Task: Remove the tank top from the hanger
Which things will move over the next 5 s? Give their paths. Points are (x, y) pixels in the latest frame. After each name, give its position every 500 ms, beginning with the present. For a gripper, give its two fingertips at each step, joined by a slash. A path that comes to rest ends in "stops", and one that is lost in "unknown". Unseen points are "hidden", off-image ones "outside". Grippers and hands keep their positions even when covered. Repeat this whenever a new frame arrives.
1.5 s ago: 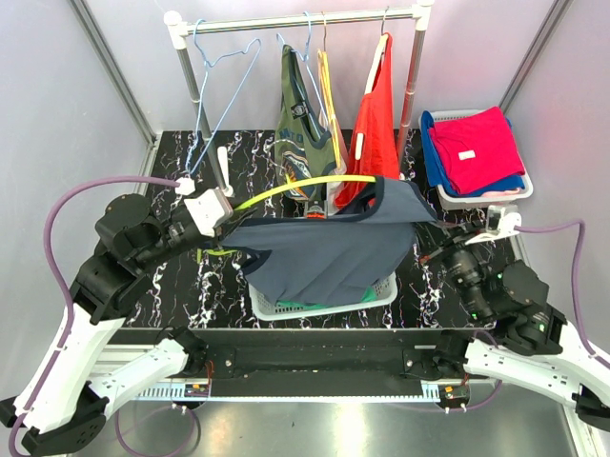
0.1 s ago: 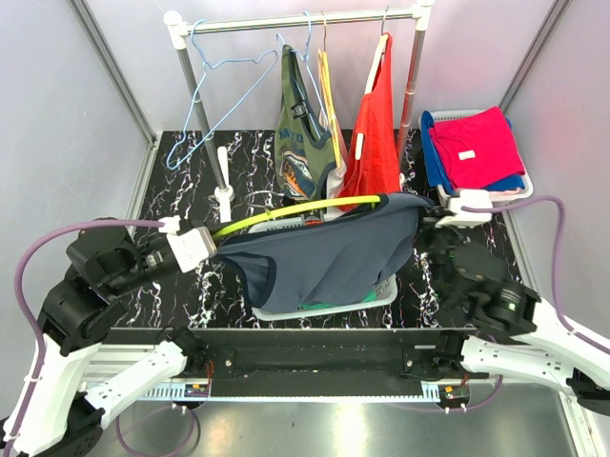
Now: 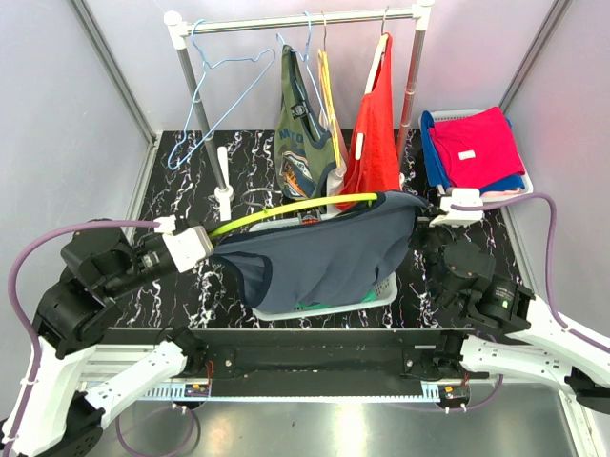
dark blue-grey tank top: (320, 252) (311, 254) (302, 255) (293, 258) (292, 264) (295, 272) (322, 266) (335, 253) (327, 267) (323, 275) (324, 273)
lime green plastic hanger: (294, 215) (289, 212) (285, 208) (275, 205) (271, 186) (269, 165) (273, 178) (269, 169) (241, 168) (208, 164) (221, 208)
robot's left gripper: (230, 225)/(232, 228) (226, 222)/(227, 225) (220, 225)/(222, 228) (222, 215)/(224, 218) (220, 213)/(222, 216) (204, 193)/(207, 196) (229, 175)/(230, 177) (196, 173)/(197, 174) (173, 187)/(175, 188) (126, 187)/(128, 188) (133, 209)/(135, 210)
robot's right gripper: (424, 202)/(424, 202) (409, 200)/(409, 200) (387, 205)/(387, 205) (373, 235)/(373, 235) (366, 237)/(366, 237) (374, 255)/(374, 255) (379, 223)/(379, 223) (383, 180)/(383, 180) (324, 233)/(324, 233) (312, 254)/(333, 242) (311, 231)/(338, 209)

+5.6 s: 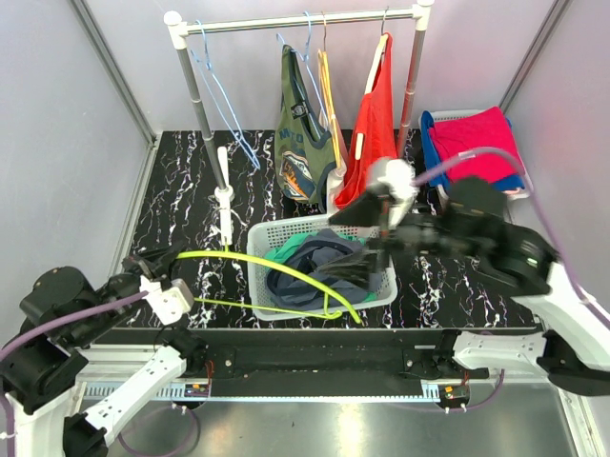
lime green plastic hanger: (259, 280) (260, 275) (259, 272) (274, 258) (290, 243) (297, 250) (304, 257) (305, 258) (307, 257) (301, 245) (294, 232)
robot's left gripper: (188, 244)/(189, 246) (191, 244)/(192, 245) (189, 242)/(191, 245) (169, 218)/(199, 267) (205, 241)/(218, 293) (209, 229)/(223, 280) (225, 239)/(231, 278) (238, 255)/(239, 261) (237, 251)/(237, 256) (232, 255)/(233, 259) (219, 242)/(221, 247)
robot's right gripper: (316, 265)/(326, 221) (309, 297)/(312, 261) (318, 278)/(318, 278) (342, 263)/(342, 263) (372, 254)/(372, 254) (375, 262)/(375, 262) (387, 265)/(387, 265) (387, 266)/(387, 266) (388, 255)/(388, 254) (382, 225)/(411, 192) (383, 217)/(420, 184)

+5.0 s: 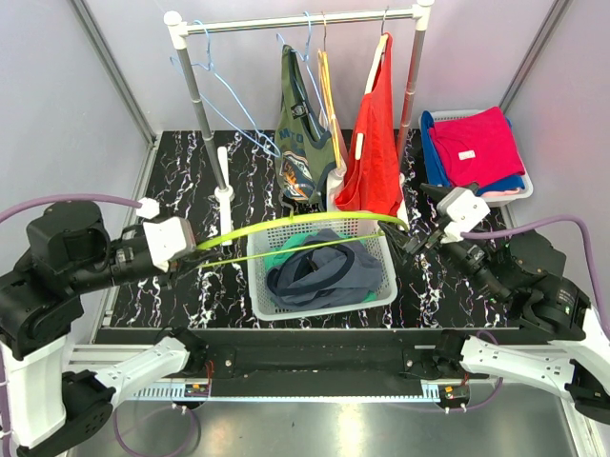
lime green plastic hanger: (295, 234) (272, 209) (246, 183) (220, 155) (204, 140) (200, 124) (208, 133) (200, 132) (204, 125) (221, 113) (235, 104)
robot's left gripper: (220, 245)/(221, 249) (199, 211)/(202, 215) (190, 207)/(194, 211) (164, 192)/(168, 195) (151, 182)/(155, 184) (178, 157)/(182, 158) (180, 166)/(185, 167) (157, 182)/(161, 183) (166, 170)/(171, 171) (194, 143)/(198, 144) (209, 131)/(213, 132)
robot's right gripper: (383, 218)/(420, 184) (395, 211)/(436, 182) (393, 209)/(434, 182) (393, 212)/(434, 184) (387, 213)/(426, 186) (383, 217)/(421, 191) (383, 219)/(421, 192) (381, 219)/(419, 193) (379, 220)/(416, 194) (377, 221)/(414, 194) (375, 222)/(412, 196)

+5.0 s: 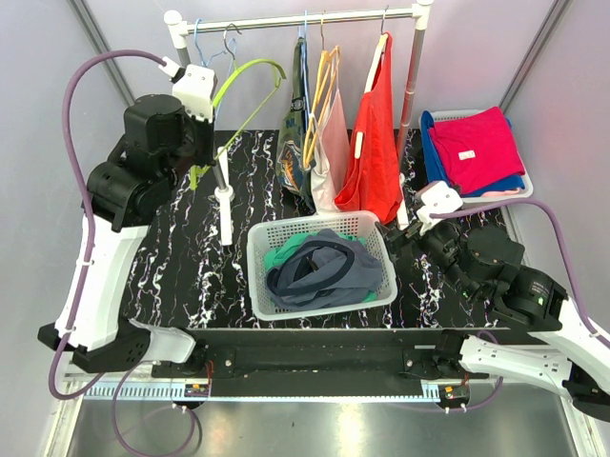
lime green plastic hanger: (235, 107) (236, 84) (242, 87) (236, 92) (228, 98) (236, 141) (247, 191) (252, 211) stops
robot's left gripper: (208, 133)/(212, 134) (212, 114)/(216, 115) (221, 113)/(225, 113) (216, 125)/(220, 126) (204, 129)/(209, 130) (212, 129)/(219, 131) (214, 173)/(232, 179) (209, 229)/(231, 236) (224, 231)/(238, 235) (229, 243)/(241, 245) (231, 254)/(241, 255)
robot's right gripper: (376, 221)/(413, 195) (373, 228)/(409, 202) (377, 231)/(413, 205) (374, 234)/(409, 208) (370, 235)/(405, 209) (370, 235)/(404, 209) (370, 235)/(404, 209) (363, 242)/(395, 217) (359, 244)/(391, 219) (355, 246)/(386, 221) (353, 246)/(384, 222)

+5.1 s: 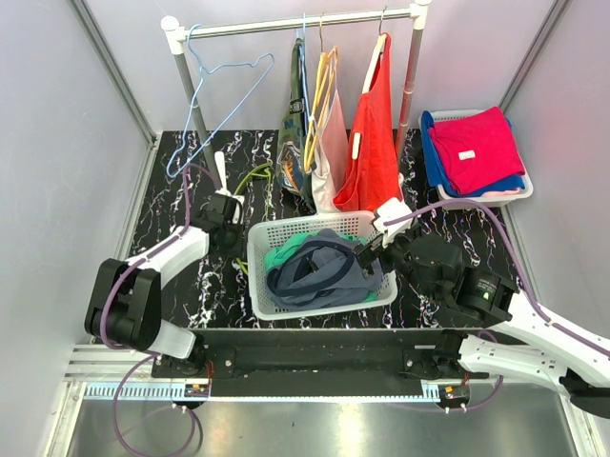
lime green plastic hanger: (252, 211) (259, 230) (256, 220) (231, 188) (216, 185) (243, 240) (257, 269) (259, 275) (258, 275) (263, 271) (273, 272)
light blue wire hanger: (215, 105) (212, 102) (210, 102) (213, 95) (215, 101) (220, 89) (212, 99) (219, 97) (218, 94) (219, 98) (227, 96)
robot's left gripper: (232, 254)/(241, 255) (236, 259)/(237, 259) (229, 249)/(229, 249) (190, 221)/(190, 221) (155, 220)/(156, 220) (168, 242)/(169, 243) (185, 251)/(185, 251) (187, 253)/(187, 254) (186, 254)/(186, 255) (177, 240)/(209, 277) (198, 249)/(224, 292)
robot's right gripper: (353, 246)/(384, 222) (353, 246)/(384, 222) (353, 246)/(385, 222) (355, 245)/(387, 222) (363, 245)/(395, 222) (360, 264)/(381, 224) (325, 298)/(330, 254) (324, 308)/(325, 267) (322, 289)/(322, 285) (330, 280)/(330, 279) (346, 280)/(347, 279)

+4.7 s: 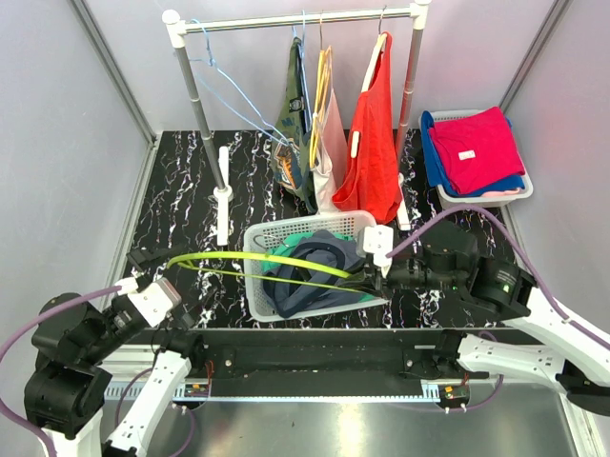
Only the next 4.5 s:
lime green plastic hanger: (269, 268) (278, 276) (283, 283) (281, 282) (271, 278) (242, 257) (220, 223) (212, 212) (192, 214) (179, 225)
light blue wire hanger: (232, 95) (223, 97) (209, 99) (213, 95) (216, 95) (218, 98) (219, 99) (222, 98) (213, 97) (210, 98)
robot's left gripper: (187, 245)/(217, 285) (211, 255)/(230, 301) (225, 270)/(232, 300) (233, 275)/(233, 277) (221, 283)/(222, 285) (196, 271)/(198, 273) (181, 244)/(183, 245) (177, 242)/(179, 243) (159, 245)/(162, 246) (146, 264)/(148, 264)
robot's right gripper: (338, 278)/(339, 276) (351, 284)/(351, 283) (354, 288)/(354, 287) (355, 286)/(355, 285) (361, 269)/(381, 228) (375, 256)/(401, 220) (373, 257)/(399, 222) stops

